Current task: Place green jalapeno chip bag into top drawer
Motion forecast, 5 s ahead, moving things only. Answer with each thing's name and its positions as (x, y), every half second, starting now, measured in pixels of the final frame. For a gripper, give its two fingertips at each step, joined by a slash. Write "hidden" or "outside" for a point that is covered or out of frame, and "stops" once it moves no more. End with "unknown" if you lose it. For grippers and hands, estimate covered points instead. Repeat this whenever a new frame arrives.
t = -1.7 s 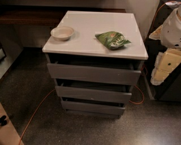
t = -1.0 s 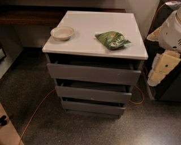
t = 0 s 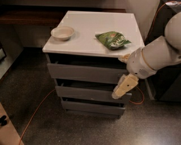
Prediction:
robot gripper: (115, 97)/(119, 59) (100, 100)/(106, 64) (92, 103)/(97, 68) (87, 104)/(92, 70) (86, 101)/(91, 70) (87, 100)/(93, 70) (89, 99)/(94, 70) (90, 97)/(96, 69) (89, 94)/(96, 66) (89, 92)/(96, 64) (91, 89)/(97, 61)

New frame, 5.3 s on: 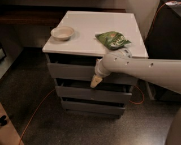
grey drawer: (95, 65) (95, 65) (95, 65) (95, 66) (94, 70) (94, 73) (93, 74) stops
robot gripper: (92, 87)/(97, 60) (93, 85)/(98, 60) (94, 82)/(99, 61) (94, 79)/(97, 68) (94, 81)/(96, 73) (93, 86)/(95, 78) (92, 88)/(95, 80) (92, 90)/(95, 81) stops

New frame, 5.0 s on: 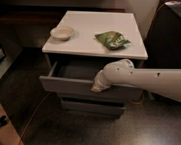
grey drawer: (93, 76) (93, 76) (93, 76) (93, 76) (93, 76) (93, 77) (93, 78) (93, 79) stops
robot gripper: (92, 90)/(95, 81) (92, 90)/(95, 81) (92, 90)/(95, 81) (92, 90)/(95, 81) (91, 89)/(94, 81) (91, 91)/(93, 83) (90, 93)/(93, 84) (90, 94)/(93, 85) stops

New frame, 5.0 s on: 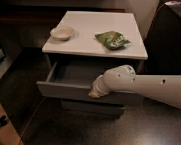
grey drawer: (92, 80) (92, 81) (92, 84) stops
robot gripper: (89, 95)/(92, 86) (86, 100)/(93, 85) (87, 99)/(92, 88) (87, 100)/(91, 89) (87, 100)/(91, 89) (83, 105)/(91, 86) (78, 110)/(90, 75) (79, 98)/(92, 63) (82, 83)/(97, 50) (85, 72)/(102, 41) (87, 66)/(106, 37)

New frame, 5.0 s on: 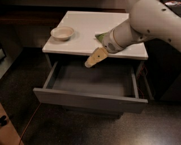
green jalapeno chip bag: (113, 40) (113, 40) (113, 40) (113, 40) (113, 40) (113, 40) (112, 39) (106, 42) (96, 50) (91, 58) (90, 66)
robot gripper: (87, 66)/(106, 37) (92, 59)/(111, 35) (98, 51)/(117, 33) (103, 47)/(122, 32) (108, 46)/(126, 33) (107, 47)/(122, 35) (109, 46)/(117, 39) (106, 46)/(112, 41) (97, 53)/(104, 48) (93, 61)/(99, 56) (93, 70)/(98, 65)

